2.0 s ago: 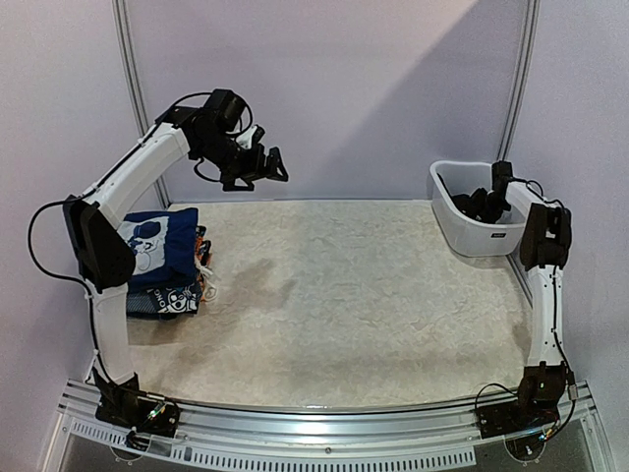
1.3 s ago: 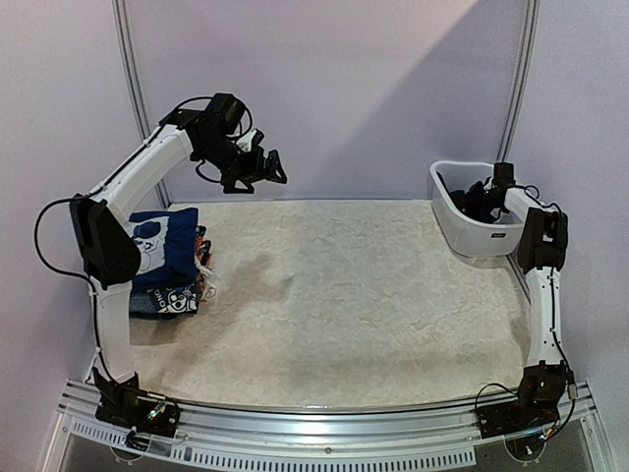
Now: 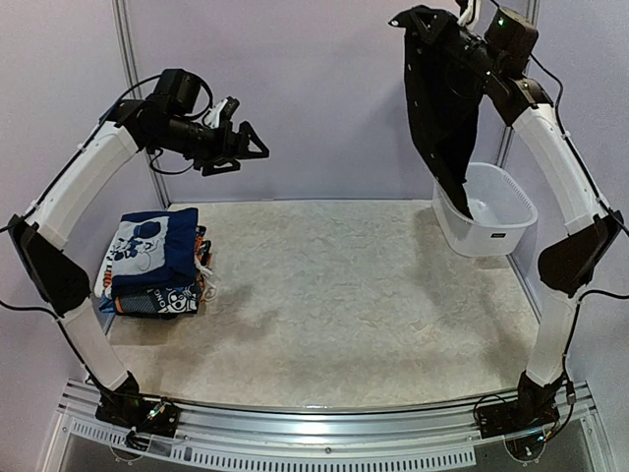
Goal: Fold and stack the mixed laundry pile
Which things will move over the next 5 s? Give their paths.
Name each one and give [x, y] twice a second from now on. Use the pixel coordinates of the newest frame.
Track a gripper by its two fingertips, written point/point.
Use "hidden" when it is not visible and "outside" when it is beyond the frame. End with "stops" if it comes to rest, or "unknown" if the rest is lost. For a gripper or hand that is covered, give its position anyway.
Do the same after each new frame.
black button-up shirt: [443, 101] [368, 145] [340, 182] [381, 203] [397, 215] [398, 230] [411, 230] [413, 236] [405, 243] [377, 258] [366, 261]
robot's left gripper: [239, 167]/[267, 154] [228, 153]/[253, 137] [240, 141]/[264, 141] [311, 182]/[332, 202] [356, 250]/[376, 280] [322, 278]/[339, 301] [320, 292]/[335, 311] [328, 294]/[335, 302] [317, 281]/[318, 281] [245, 163]/[246, 164] [261, 89]/[261, 89]
robot's right gripper: [414, 12]/[414, 12] outside outside [389, 23]/[390, 23] [409, 45]/[409, 45] [410, 74]/[410, 73] [426, 85]/[426, 85] [424, 98]/[424, 98] [431, 110]/[432, 109] [427, 155]/[428, 155] [425, 218]/[461, 219]

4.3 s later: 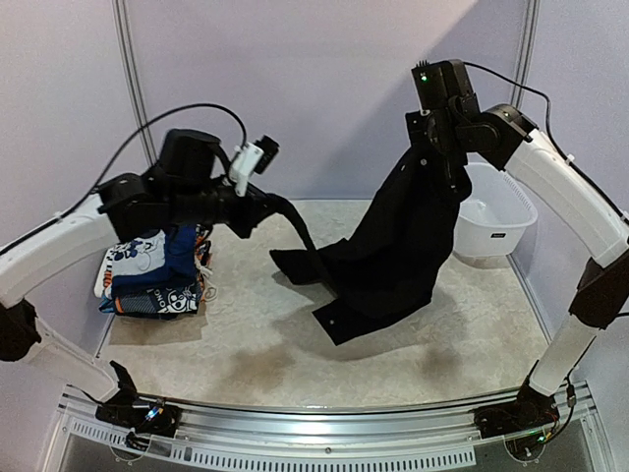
black button-up shirt: [391, 251] [367, 261] [363, 260] [361, 258] [361, 257] [365, 255] [376, 253] [387, 252] [394, 251] stops
robot's left gripper: [277, 205]/[278, 205] [232, 106]/[232, 106] [300, 93]/[300, 93] [306, 103]/[307, 103] [304, 105]/[304, 105] [295, 127]/[306, 131] [269, 219]/[288, 234] [283, 259]/[298, 275] [295, 270]/[312, 290] [293, 279]/[311, 304] [291, 268]/[291, 268]
robot's right gripper: [431, 123]/[431, 123] [435, 214]/[442, 214] [409, 218]/[446, 214] [357, 196]/[389, 179] [332, 186]/[346, 177] [367, 127]/[367, 127] [423, 81]/[423, 82] [439, 108]/[439, 108] [437, 128]/[437, 128] stops

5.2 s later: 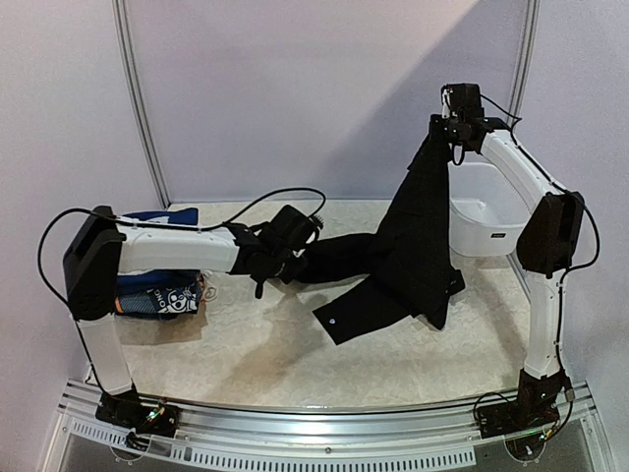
black button-up shirt: [395, 250] [392, 236] [386, 210] [380, 183] [402, 210] [360, 285] [331, 325] [332, 325] [335, 318] [338, 312] [343, 305]
robot's left gripper: [287, 252]/[287, 253] [267, 217]/[268, 217] [240, 144]/[240, 144] [197, 109]/[198, 109] [180, 102]/[180, 102] [261, 215]/[284, 220] [231, 238]/[266, 243] [224, 274]/[254, 281] [234, 281]/[262, 287] [234, 285]/[261, 292] [231, 285]/[257, 294]
robot's right gripper: [441, 128]/[441, 128] [448, 94]/[448, 94] [489, 17]/[489, 17] outside outside [439, 75]/[454, 72] [398, 142]/[430, 138] [349, 206]/[373, 203] [358, 275]/[374, 275] [382, 277]/[395, 278] [403, 255]/[415, 257]

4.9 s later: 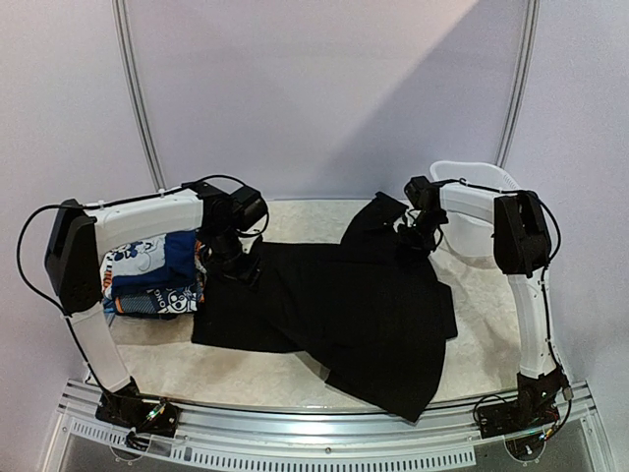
black button-up shirt: [341, 307] [355, 294] [355, 294] [355, 295] [350, 298] [347, 300] stops
robot's left gripper: [230, 284]/[257, 292] [234, 291]/[255, 306] [234, 303]/[250, 314] [245, 307]/[247, 309] [233, 297]/[233, 298] [218, 295]/[220, 297] [211, 309]/[215, 312] [234, 307]/[251, 323] [259, 313]/[263, 337] [263, 324]/[263, 342] [262, 329]/[262, 329]
robot's right gripper: [399, 258]/[411, 260] [413, 247]/[425, 249] [413, 253]/[424, 255] [411, 256]/[421, 258] [411, 256]/[420, 258] [410, 256]/[419, 258] [408, 255]/[416, 257] [407, 254]/[415, 256] [408, 254]/[416, 256] [409, 251]/[417, 253] [363, 262]/[371, 265]

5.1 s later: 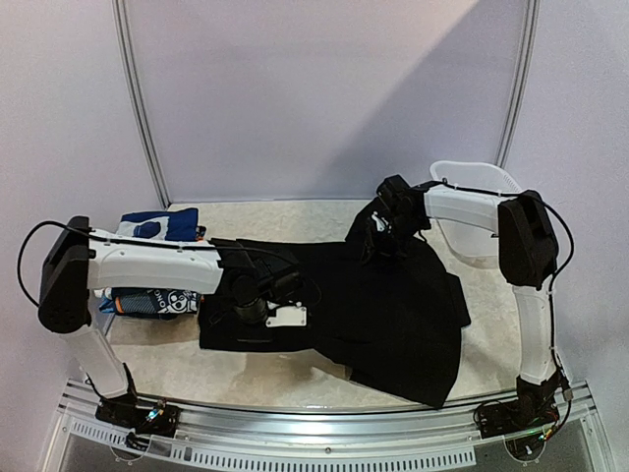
black button-up shirt: [345, 302] [342, 309] [338, 310] [337, 311] [337, 311] [337, 302] [336, 284] [334, 274] stops
robot's left gripper: [262, 330]/[262, 330] [257, 372]/[257, 373] [252, 369]/[255, 385] [240, 284]/[270, 308] [248, 298]/[277, 312] [241, 297]/[267, 308] [240, 269]/[265, 276] [234, 254]/[262, 262] [235, 260]/[264, 276] [245, 298]/[269, 325] [265, 301]/[285, 329]
robot's right gripper: [362, 265]/[369, 267] [362, 271]/[368, 273] [366, 261]/[373, 264] [397, 261]/[414, 264] [411, 295]/[430, 298] [415, 293]/[432, 296] [410, 270]/[427, 271] [406, 255]/[424, 256] [423, 278]/[444, 282] [428, 339]/[448, 344] [423, 343]/[435, 347]

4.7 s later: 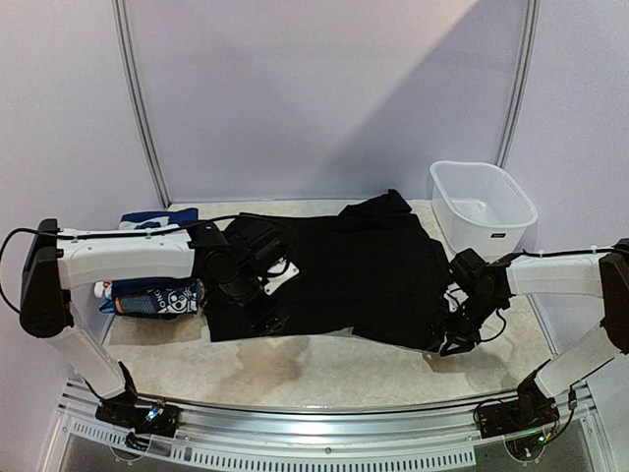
robot's left gripper: [259, 300]/[282, 328] [267, 303]/[287, 331] [295, 302]/[309, 334] [346, 306]/[353, 339] [385, 314]/[385, 345] [386, 306]/[387, 334] [379, 296]/[382, 320] [381, 313]/[381, 313] [381, 319]/[381, 319] [382, 303]/[382, 303] [374, 267]/[374, 267]
robot's right gripper: [425, 347]/[441, 353] [429, 342]/[431, 343] [415, 273]/[415, 273] [405, 221]/[405, 221] [410, 235]/[410, 235] [413, 233]/[413, 234] [414, 239]/[414, 239] [414, 240]/[414, 240] [422, 264]/[422, 264] [436, 295]/[436, 295] [438, 290]/[460, 295]

